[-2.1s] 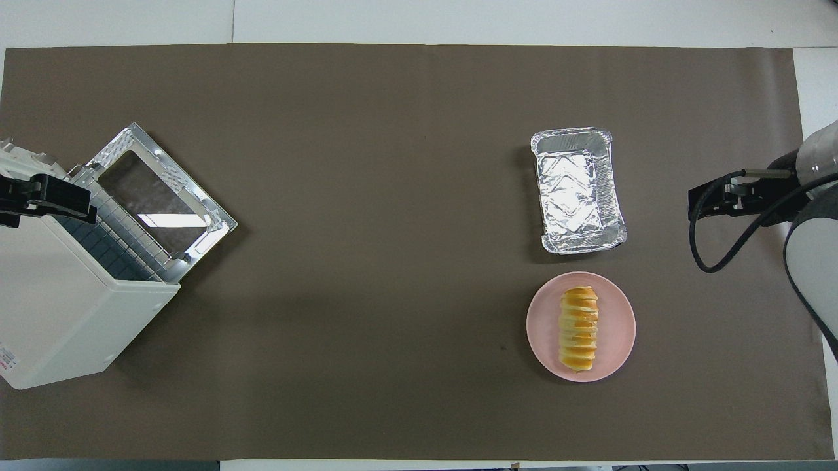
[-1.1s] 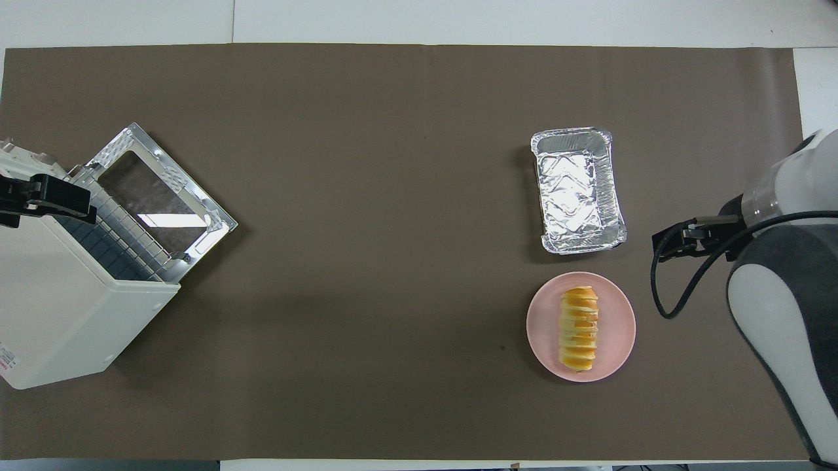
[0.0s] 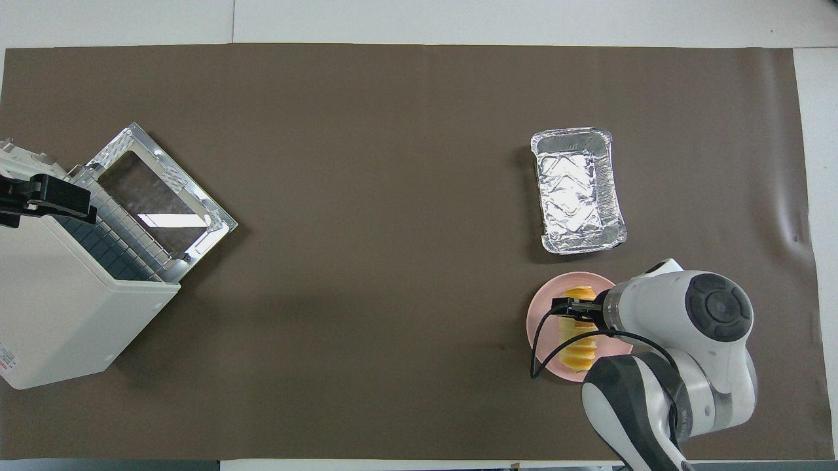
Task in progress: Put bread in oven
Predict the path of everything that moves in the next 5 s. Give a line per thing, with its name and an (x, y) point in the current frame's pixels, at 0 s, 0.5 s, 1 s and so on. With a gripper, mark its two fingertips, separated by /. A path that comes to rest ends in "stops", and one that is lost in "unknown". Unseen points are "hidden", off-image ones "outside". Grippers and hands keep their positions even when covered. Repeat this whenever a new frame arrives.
ridged yellow bread loaf: (579, 328) (579, 328) (580, 320) (587, 264) (583, 205) (566, 189) (560, 190) (559, 187) (558, 186) stops
robot's right gripper: (607, 318)/(560, 310) (599, 323)/(560, 316) (582, 322)/(572, 320) (598, 252)/(591, 252) (579, 188)/(574, 188) (566, 181)/(560, 181) (563, 184)/(558, 184) (580, 179)/(555, 179) (624, 169)/(577, 169) (628, 189)/(588, 188) (608, 197)/(602, 197)

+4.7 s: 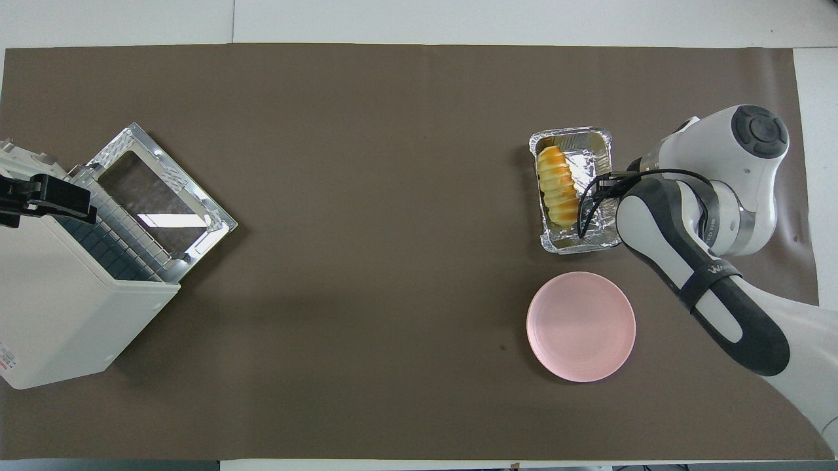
ridged yellow bread loaf: (558, 186) (554, 178) (482, 162) (382, 186) (356, 196) (357, 200) stops
aluminium foil tray: (577, 190) (572, 182) (500, 164) (395, 192) (368, 202) (368, 207) stops
robot's left gripper: (87, 215)/(14, 219) (87, 215)/(14, 219) (87, 215)/(14, 219) (87, 215)/(14, 219) (87, 215)/(14, 219) (87, 215)/(14, 219) (87, 215)/(14, 219) (87, 215)/(14, 219) (114, 213)/(40, 213) (243, 192)/(175, 183) (397, 182)/(341, 182)
robot's right gripper: (619, 196)/(594, 196) (600, 193)/(599, 193) (535, 176)/(534, 176) (430, 205)/(429, 205) (402, 215)/(401, 215) (414, 223)/(396, 222) (486, 205)/(435, 199) (652, 200)/(591, 203) (736, 209)/(670, 209) (745, 211)/(678, 213) (752, 211)/(683, 213)

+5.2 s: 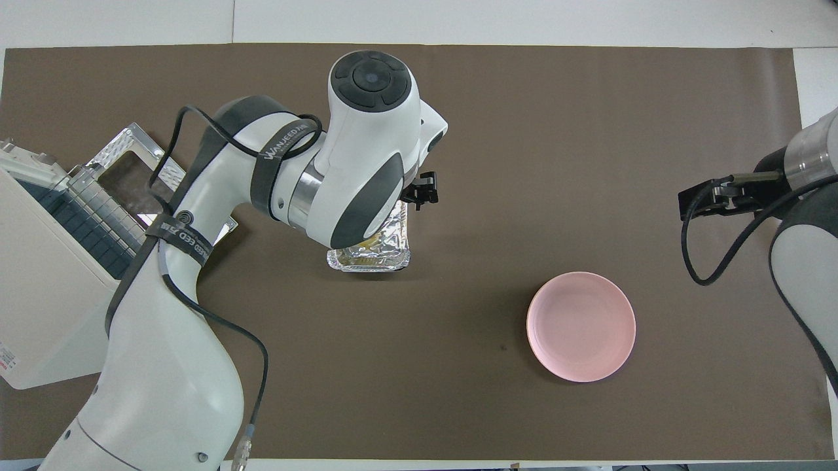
ridged yellow bread loaf: (359, 203) (359, 203) (359, 203) (365, 204) (364, 199) (312, 179) (206, 178) (128, 192) (109, 204) (99, 214) (83, 219)
aluminium foil tray: (369, 209) (369, 209) (369, 209) (374, 208) (371, 204) (319, 182) (218, 177) (142, 190) (123, 201) (112, 211) (94, 214)
robot's left gripper: (413, 201)/(359, 202) (426, 223)/(379, 228) (433, 220)/(388, 225) (426, 230)/(410, 232) (410, 231)/(409, 231) (363, 194)/(362, 194) (277, 172)/(276, 172) (198, 172)/(198, 173) (176, 178)/(175, 179) (171, 197)/(170, 197) (148, 204)/(147, 205)

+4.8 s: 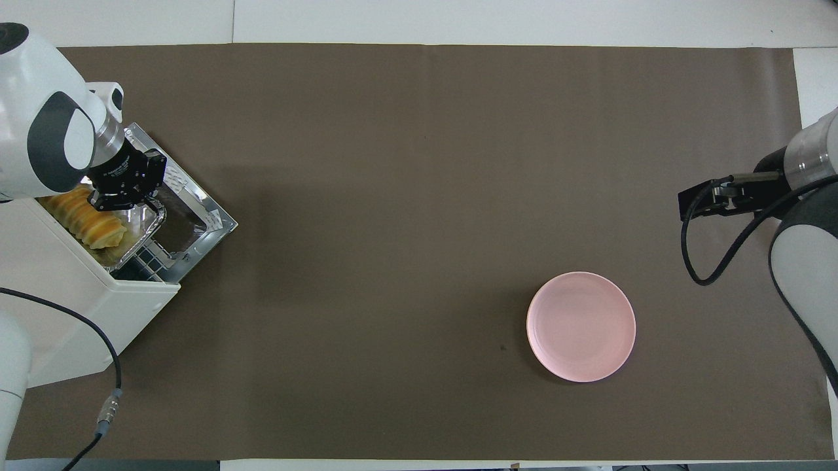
ridged yellow bread loaf: (85, 217) (78, 222) (74, 227) stops
aluminium foil tray: (97, 213) (87, 216) stops
robot's left gripper: (154, 203)/(153, 204) (141, 209)/(140, 210) (137, 219)/(136, 219) (132, 229)/(131, 229) (131, 234)/(129, 235) (154, 214)/(115, 236) (171, 195)/(118, 212) (155, 197)/(96, 211) (102, 214)/(33, 218) (74, 244)/(2, 244) (83, 249)/(10, 246)

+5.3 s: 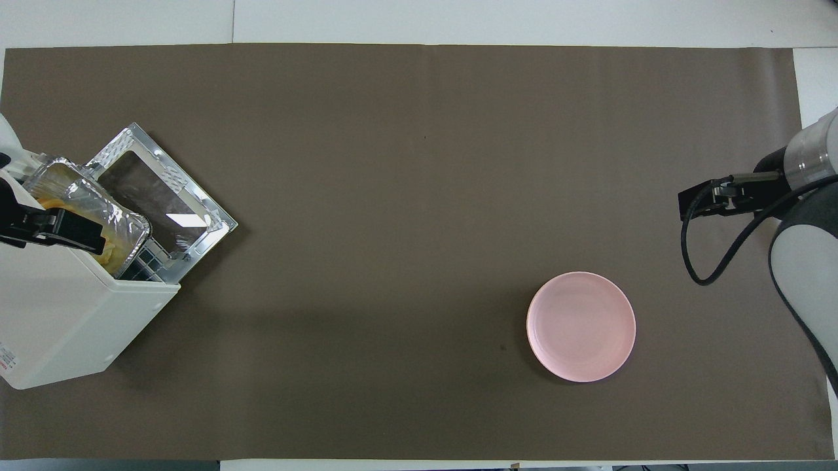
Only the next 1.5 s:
robot's left gripper: (95, 245)/(22, 240) (102, 241)/(31, 235) (112, 232)/(43, 226) (113, 228)/(44, 222)

